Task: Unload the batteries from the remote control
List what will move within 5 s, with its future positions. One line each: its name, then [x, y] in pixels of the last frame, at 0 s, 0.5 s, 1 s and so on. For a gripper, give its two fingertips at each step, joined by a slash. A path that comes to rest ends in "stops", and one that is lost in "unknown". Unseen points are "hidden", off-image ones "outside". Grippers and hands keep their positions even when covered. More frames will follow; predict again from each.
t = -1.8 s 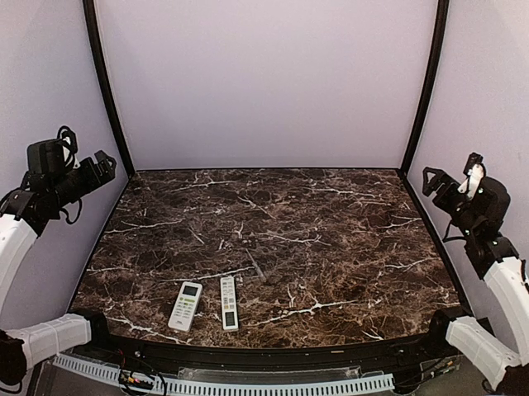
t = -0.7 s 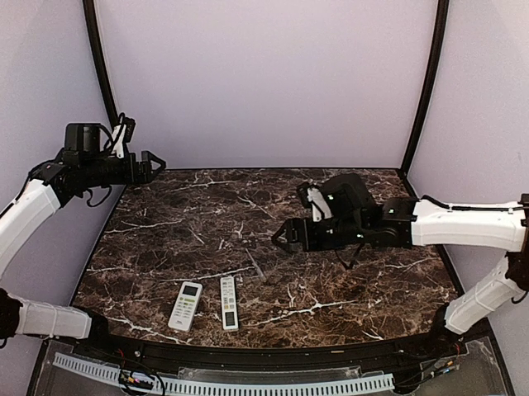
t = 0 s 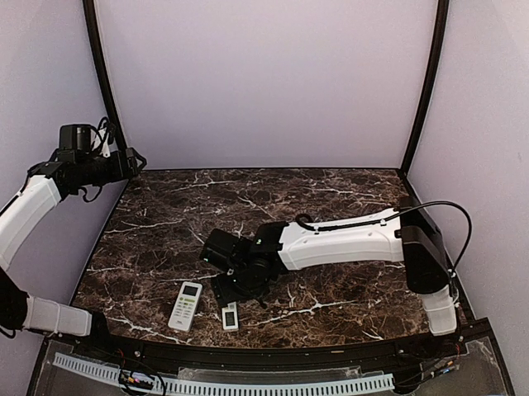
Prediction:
slim white remote control: [229, 303] [229, 303] [229, 303] [230, 303] [234, 299] [252, 252] [259, 216] [252, 218] [246, 222] [240, 227] [238, 230]
robot's left gripper: [120, 170]/[146, 161] [121, 167]/[146, 158] [123, 168]/[147, 158] [122, 168]/[146, 158] [121, 168]/[146, 159] [131, 169]/[153, 160] [180, 173]/[186, 176] [211, 190]/[205, 199] [219, 196]/[210, 204] [221, 203]/[216, 207] [222, 206]/[218, 209]
robot's right gripper: [219, 300]/[248, 292] [223, 309]/[248, 298] [217, 310]/[240, 299] [225, 309]/[244, 299] [229, 304]/[241, 298] [250, 254]/[261, 251] [253, 216]/[260, 213] [248, 221]/[250, 219] [237, 231]/[239, 230] [234, 231]/[237, 230] [234, 234]/[237, 233]

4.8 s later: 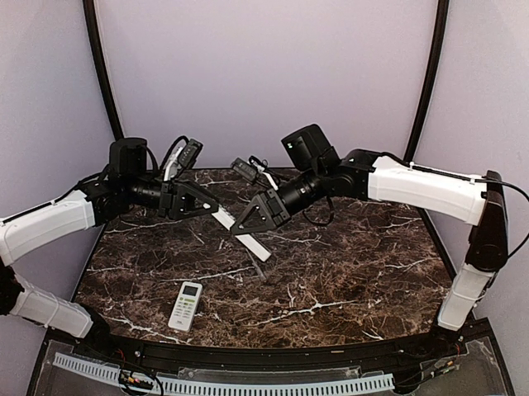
slim white remote control: [238, 229] [238, 230] [232, 220] [217, 193] [219, 198] [219, 198] [219, 198] [219, 199] [221, 199] [230, 194] [233, 198]
white battery cover: hidden hidden hidden hidden hidden hidden hidden hidden [204, 187] [213, 178] [214, 181]
robot's left gripper: [222, 205]/[217, 208] [222, 207]/[218, 209] [220, 203]/[217, 205] [193, 177]/[194, 174] [197, 183]/[199, 179] [197, 183]/[199, 180] [197, 184]/[199, 180] [198, 185]/[200, 181] [198, 186]/[201, 180] [184, 167]/[188, 167] [205, 185]/[202, 190]
robot's right gripper: [233, 233]/[236, 232] [234, 235]/[237, 233] [234, 229]/[242, 224] [246, 206]/[268, 193] [233, 224]/[258, 207] [233, 218]/[251, 203] [234, 215]/[248, 202] [233, 213]/[242, 203] [232, 217]/[236, 211] [246, 203]/[250, 199] [251, 219]/[253, 217]

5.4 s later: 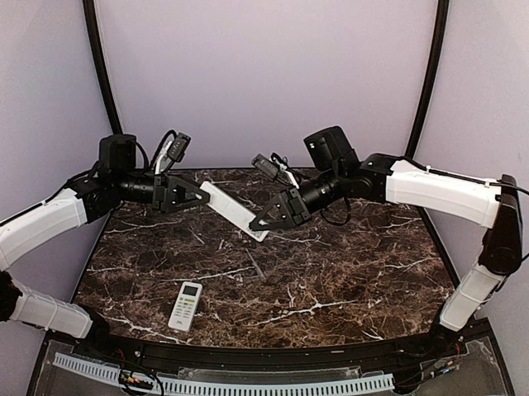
slim white remote control: [234, 211] [231, 214] [228, 207] [224, 199] [221, 192] [221, 191] [223, 192] [224, 194] [225, 198] stops
white battery cover: [214, 196] [212, 200] [207, 194] [202, 189] [198, 183] [197, 182] [199, 183] [202, 186] [202, 190] stops
robot's left gripper: [212, 195]/[209, 198] [214, 198]/[211, 199] [214, 200]/[213, 201] [214, 196]/[212, 196] [201, 176]/[198, 177] [202, 176]/[200, 176] [203, 179]/[200, 180] [198, 174]/[199, 179] [196, 177]/[199, 181] [195, 177]/[200, 182] [197, 181]/[203, 185]
robot's right gripper: [252, 228]/[253, 227] [250, 231]/[251, 230] [250, 233]/[251, 231] [249, 226]/[251, 222] [241, 212]/[248, 209] [235, 197]/[240, 195] [237, 195]/[238, 195] [238, 195]/[240, 195] [237, 201]/[240, 201] stops

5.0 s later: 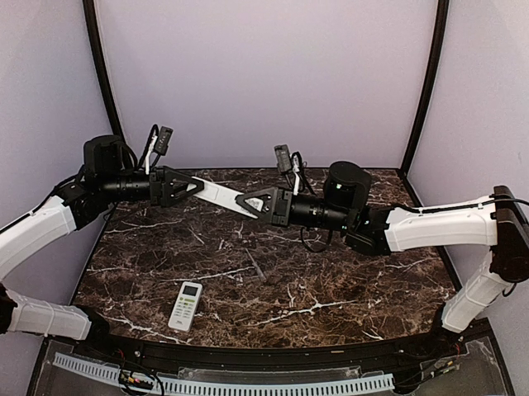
slim white remote control: [226, 198] [228, 197] [229, 196] [230, 197] [233, 199] [230, 202] [228, 204] [229, 205] [230, 205] [231, 204] [237, 203]
robot's left gripper: [197, 181]/[203, 185] [198, 181]/[203, 185] [199, 182]/[203, 185] [200, 182]/[202, 184] [200, 181]/[200, 182] [202, 181]/[202, 184] [208, 189]/[205, 191] [212, 193]/[206, 194] [214, 200]/[209, 201] stops
robot's right gripper: [238, 200]/[240, 200] [238, 199]/[240, 199] [239, 200]/[241, 201] [241, 202]/[243, 202] [246, 201]/[247, 202] [245, 205]/[246, 205] [243, 206]/[244, 206] [245, 207]/[245, 207] [245, 206]/[246, 206] [246, 206]/[247, 205] [252, 204]/[252, 204]

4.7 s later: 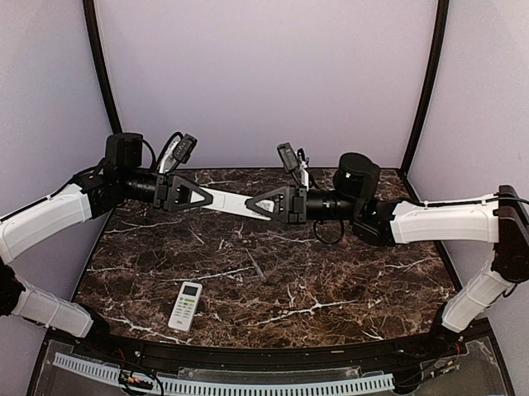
slim white remote control: [232, 204] [240, 203] [244, 203] [248, 202] [252, 199] [263, 196] [274, 193] [279, 198] [285, 200] [288, 203] [288, 205]
white battery cover: [208, 199] [207, 197] [208, 197] [209, 196] [210, 192] [207, 186] [203, 179] [198, 202] hidden hidden [192, 243]
robot's left gripper: [214, 198]/[211, 199] [214, 196]/[211, 197] [213, 197]/[211, 197] [212, 197]/[211, 197] [211, 196]/[210, 196] [209, 191]/[209, 191] [204, 182]/[204, 182] [200, 203]/[200, 203] [197, 226]/[198, 226] [192, 235]/[193, 236] [194, 239]/[201, 243]
robot's right gripper: [247, 206]/[248, 205] [254, 205]/[254, 204] [257, 205]/[258, 205] [262, 205]/[263, 204] [266, 200]/[268, 200] [274, 199]/[276, 199] [286, 194]/[288, 194] [290, 198]/[293, 198] [298, 204]/[300, 203] [301, 208]/[303, 207] [301, 208]/[303, 207]

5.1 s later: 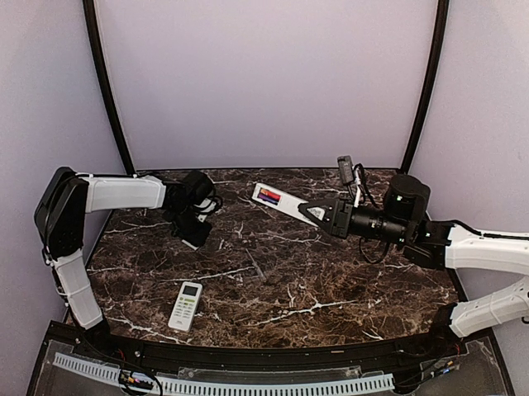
slim white remote control: [288, 205] [294, 219] [292, 246] [297, 249] [300, 256] [295, 264] [288, 267] [281, 270] stops
robot's left gripper: [196, 239]/[203, 244] [162, 181]/[186, 185] [152, 175]/[174, 174] [157, 176]/[178, 174] [160, 176]/[180, 174] [163, 178]/[182, 175] [167, 181]/[185, 177] [184, 194]/[201, 190] [199, 209]/[217, 207] [200, 212]/[217, 210] [203, 214]/[221, 213]
robot's right gripper: [301, 208]/[303, 207] [308, 215]/[311, 215] [297, 249]/[300, 249] [312, 245]/[314, 247] [308, 252]/[311, 254] [304, 259]/[307, 261] [298, 263]/[301, 265] [289, 265]/[291, 267] [288, 264]/[294, 268] [289, 262]/[304, 268] [296, 255]/[316, 259]

